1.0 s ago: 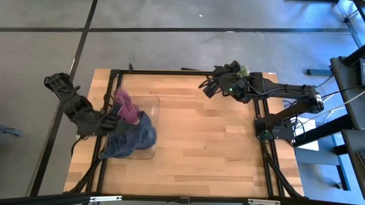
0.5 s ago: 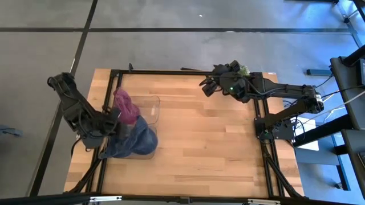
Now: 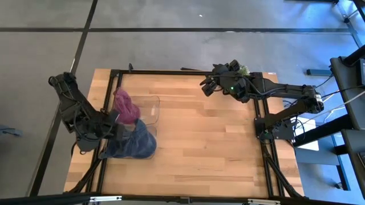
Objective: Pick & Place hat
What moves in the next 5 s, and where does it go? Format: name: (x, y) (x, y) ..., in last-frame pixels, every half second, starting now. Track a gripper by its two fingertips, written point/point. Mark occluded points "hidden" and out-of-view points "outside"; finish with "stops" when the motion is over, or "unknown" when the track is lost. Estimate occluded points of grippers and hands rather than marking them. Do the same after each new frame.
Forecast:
robot's left gripper: (137, 134)/(137, 134) (132, 131)/(133, 131) (136, 134)/(137, 134) (131, 139)/(132, 139) (123, 141)/(124, 142) (118, 144)/(119, 145) (120, 141)/(124, 142) (133, 111)/(137, 114) (136, 89)/(140, 93) (153, 99)/(153, 107) (147, 98)/(146, 105)
robot's right gripper: (204, 73)/(213, 66) (204, 73)/(213, 66) (204, 73)/(213, 66) (204, 75)/(212, 67) (200, 77)/(208, 70) (200, 77)/(208, 69) (200, 77)/(208, 69) (193, 90)/(199, 81) (198, 101)/(202, 91) (223, 101)/(226, 91) (231, 108)/(233, 99)

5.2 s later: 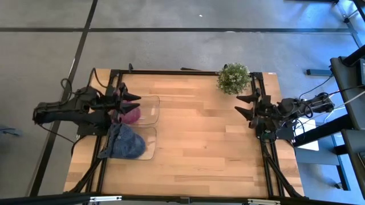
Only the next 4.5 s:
robot's left gripper: (142, 98)/(141, 104) (141, 102)/(141, 107) (144, 105)/(144, 110) (145, 106)/(146, 110) stops
robot's right gripper: (235, 107)/(236, 98) (245, 107)/(244, 98) (244, 107)/(244, 99) (238, 112)/(238, 103) (231, 118)/(232, 109) stops

